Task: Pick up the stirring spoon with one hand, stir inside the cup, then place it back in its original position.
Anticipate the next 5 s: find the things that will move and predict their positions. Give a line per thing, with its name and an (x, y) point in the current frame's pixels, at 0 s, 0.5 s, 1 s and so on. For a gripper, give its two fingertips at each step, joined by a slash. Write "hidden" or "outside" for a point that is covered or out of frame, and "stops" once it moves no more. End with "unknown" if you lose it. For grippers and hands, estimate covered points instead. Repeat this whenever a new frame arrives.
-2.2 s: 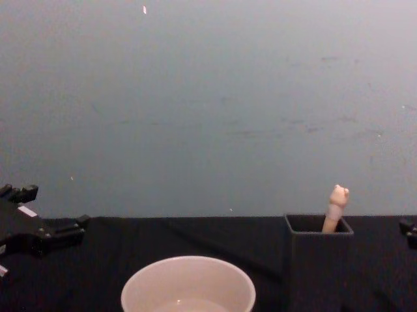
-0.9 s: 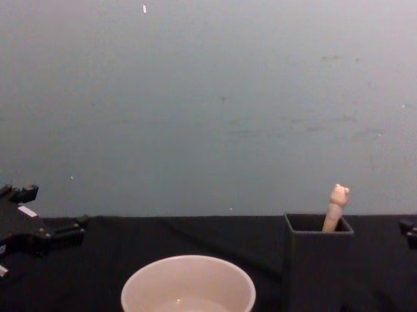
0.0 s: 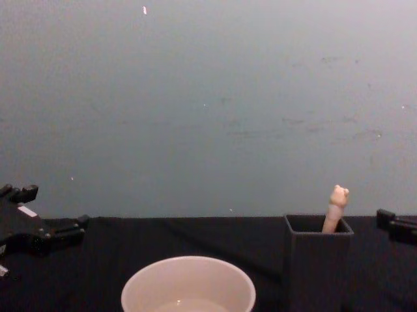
metal spoon with bear-shaped handle: (320, 255) (320, 255) (320, 255) (320, 255) (320, 255) (321, 255) (319, 235) (320, 183) (323, 124) (268, 153) (216, 195)
robot's right gripper: (384, 218)/outside (340, 205)/(383, 198) (309, 202)/(351, 198) (307, 201)/(349, 197) (314, 200)/(341, 198) (325, 200)/(334, 199) (322, 184)/(332, 183) (335, 102)/(344, 102) (333, 63)/(342, 63) (269, 78)/(277, 79) (214, 138)/(222, 134)

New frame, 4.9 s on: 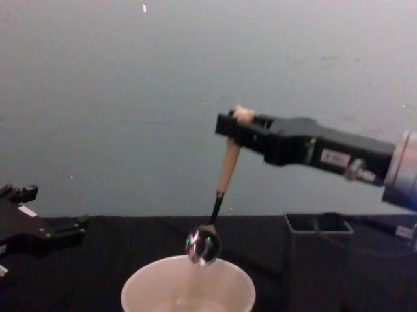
metal spoon with bear-shaped handle: (222, 187) (196, 229) (190, 249) (189, 253) (190, 257) (192, 262) (193, 268) (194, 265) (194, 249) (209, 248) (206, 264)
robot's right gripper: (223, 125)/(231, 122) (191, 173)/(199, 166) (181, 197)/(188, 188) (177, 203)/(184, 194) (177, 211)/(185, 202) (199, 203)/(206, 194) (202, 213)/(209, 203) (171, 212)/(179, 202) (178, 195)/(186, 187) (199, 198)/(207, 190) (213, 209)/(221, 200)

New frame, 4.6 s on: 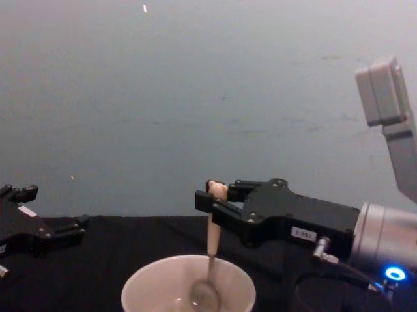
metal spoon with bear-shaped handle: (212, 248) (204, 267) (188, 274) (187, 258) (205, 251) (207, 263) (191, 277) (182, 260) (194, 255) (189, 262) (180, 270)
robot's right gripper: (202, 198)/(210, 191) (211, 212)/(219, 203) (173, 225)/(181, 215) (177, 202)/(185, 195) (191, 199)/(200, 192) (210, 209)/(217, 201) (178, 222)/(186, 212) (166, 205)/(175, 198) (184, 204)/(192, 197) (210, 204)/(218, 197) (193, 223)/(202, 214)

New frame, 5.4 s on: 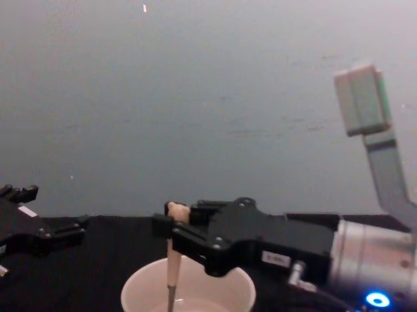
metal spoon with bear-shaped handle: (172, 277) (181, 264) (190, 252) (198, 230) (222, 167) (277, 127) (320, 136) (325, 170) (316, 208) (313, 235) (314, 239)
robot's right gripper: (160, 222)/(169, 213) (179, 204)/(188, 197) (187, 203)/(196, 196) (189, 176)/(198, 169) (210, 110)/(219, 104) (288, 55)/(297, 51) (324, 77)/(333, 74) (326, 111)/(335, 107) (313, 150)/(322, 147) (309, 180)/(318, 176) (311, 190)/(320, 187)

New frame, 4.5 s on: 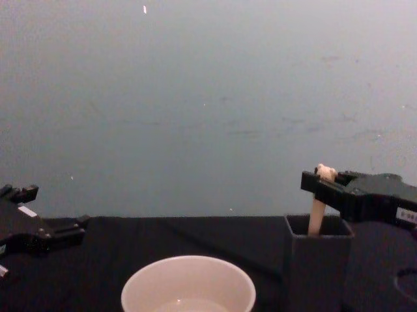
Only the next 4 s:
metal spoon with bear-shaped handle: (313, 235) (314, 239) (315, 243) (332, 254) stops
robot's right gripper: (309, 180)/(318, 176) (311, 190)/(320, 187) (311, 190)/(321, 186) (298, 192)/(328, 181) (293, 190)/(335, 176) (355, 103)/(403, 101) (363, 203)/(412, 197) (358, 224)/(407, 217) (357, 223)/(406, 216)

